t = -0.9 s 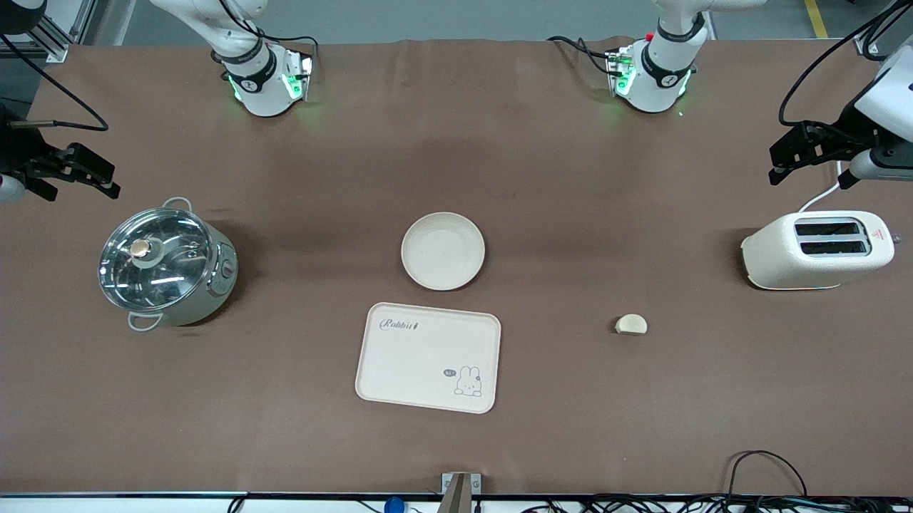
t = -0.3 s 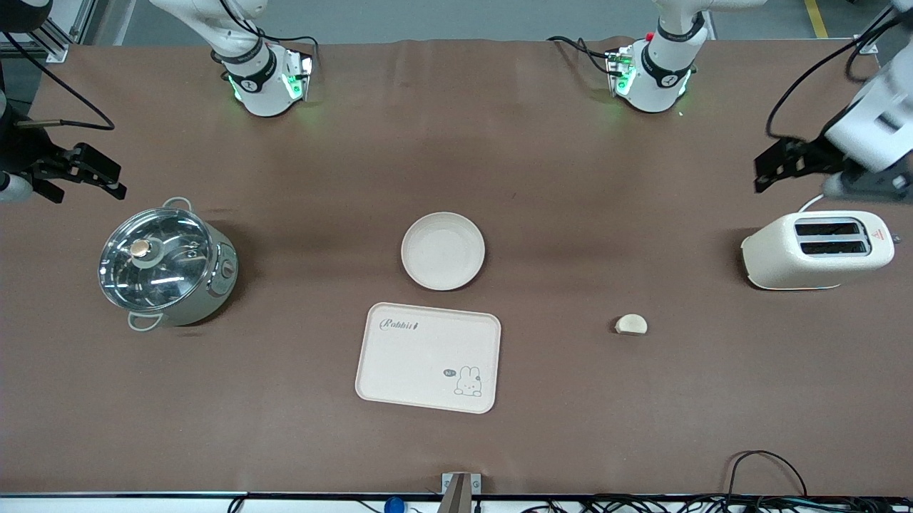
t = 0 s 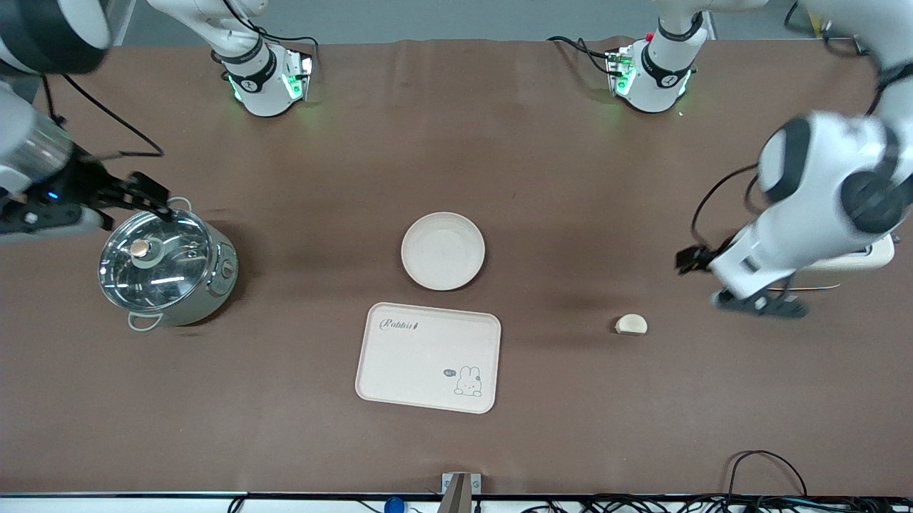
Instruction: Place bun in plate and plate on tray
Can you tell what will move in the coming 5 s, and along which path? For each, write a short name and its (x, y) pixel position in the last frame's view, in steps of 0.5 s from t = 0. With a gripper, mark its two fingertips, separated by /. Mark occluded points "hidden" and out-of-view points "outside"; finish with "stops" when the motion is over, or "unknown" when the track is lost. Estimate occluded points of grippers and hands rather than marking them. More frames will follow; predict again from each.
small white bun: (631, 325) (631, 325) (631, 325) hidden (530, 282) (495, 279) (460, 276) (434, 274) (438, 274) (448, 285) (438, 321)
round cream plate: (442, 251) (442, 251) (442, 251) (442, 251) (442, 251) (442, 251) (442, 251) (442, 251) (446, 253) (457, 262) (452, 298)
robot's left gripper: (682, 270)/(730, 277) (622, 325)/(661, 332) (615, 325)/(647, 331) (611, 326)/(618, 328) (526, 283)/(531, 282) (452, 255)/(461, 252) (444, 270)/(475, 257) (520, 299)/(562, 291) (644, 309)/(693, 306) (722, 252)/(781, 252) (765, 206)/(829, 206)
robot's right gripper: (114, 225)/(168, 218) (209, 271)/(255, 263) (312, 263)/(352, 259) (359, 255)/(395, 253) (382, 252)/(416, 250) (384, 251)/(417, 250) (387, 251)/(416, 250) (398, 252)/(407, 252) (404, 253)/(406, 253) (419, 256)/(421, 256) (406, 302)/(407, 303)

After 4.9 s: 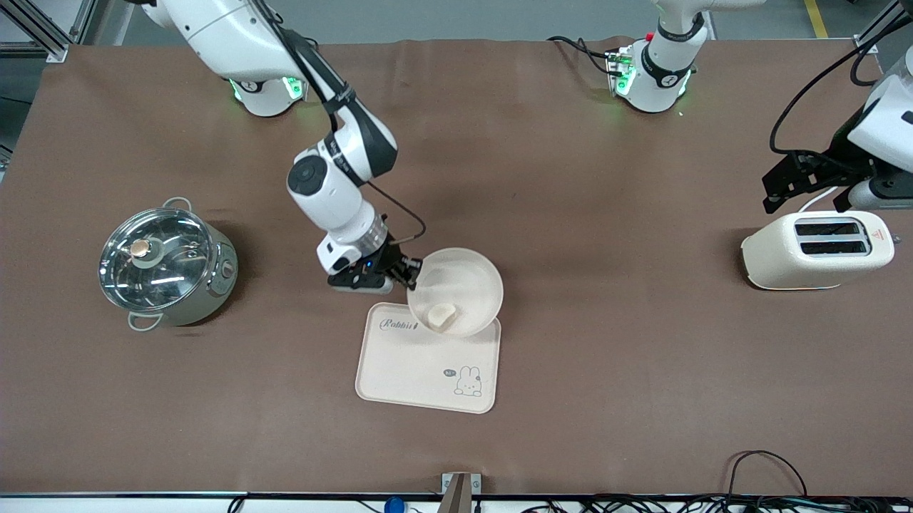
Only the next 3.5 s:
small white bun: (441, 315) (431, 337) (421, 359) (413, 377) stops
round cream plate: (455, 292) (445, 315) (435, 337) (427, 356) stops
robot's right gripper: (411, 287)/(413, 287) (392, 338)/(393, 338) (387, 346)/(388, 346) (389, 344)/(390, 344) (387, 340)/(397, 344) (359, 336)/(388, 346) (255, 324)/(294, 330) (107, 266)/(161, 265)

